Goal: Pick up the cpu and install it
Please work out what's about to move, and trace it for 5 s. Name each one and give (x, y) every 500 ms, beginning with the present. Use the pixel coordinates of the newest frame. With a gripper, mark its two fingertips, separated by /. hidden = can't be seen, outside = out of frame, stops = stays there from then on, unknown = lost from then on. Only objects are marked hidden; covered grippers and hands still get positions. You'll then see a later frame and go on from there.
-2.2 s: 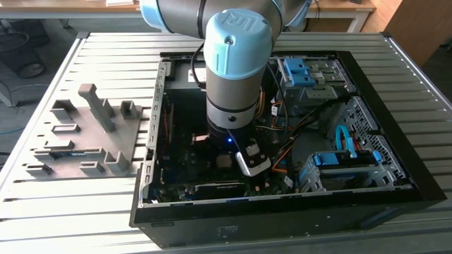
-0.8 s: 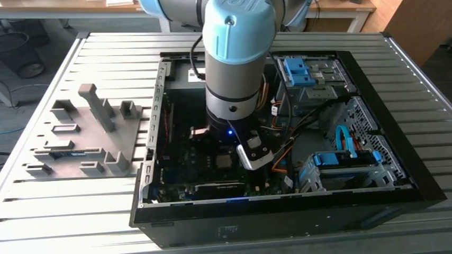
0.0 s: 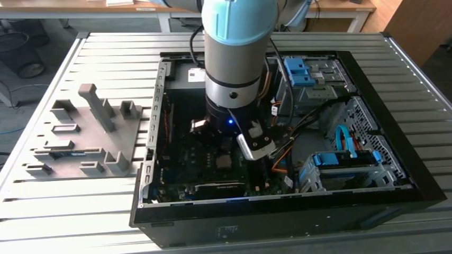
gripper: (235, 154)/(220, 154) (231, 154)/(225, 154) (233, 154)/(232, 154) (236, 153)/(236, 153) (237, 148)/(237, 148) (238, 141)/(237, 141) (238, 136)/(238, 136) stops

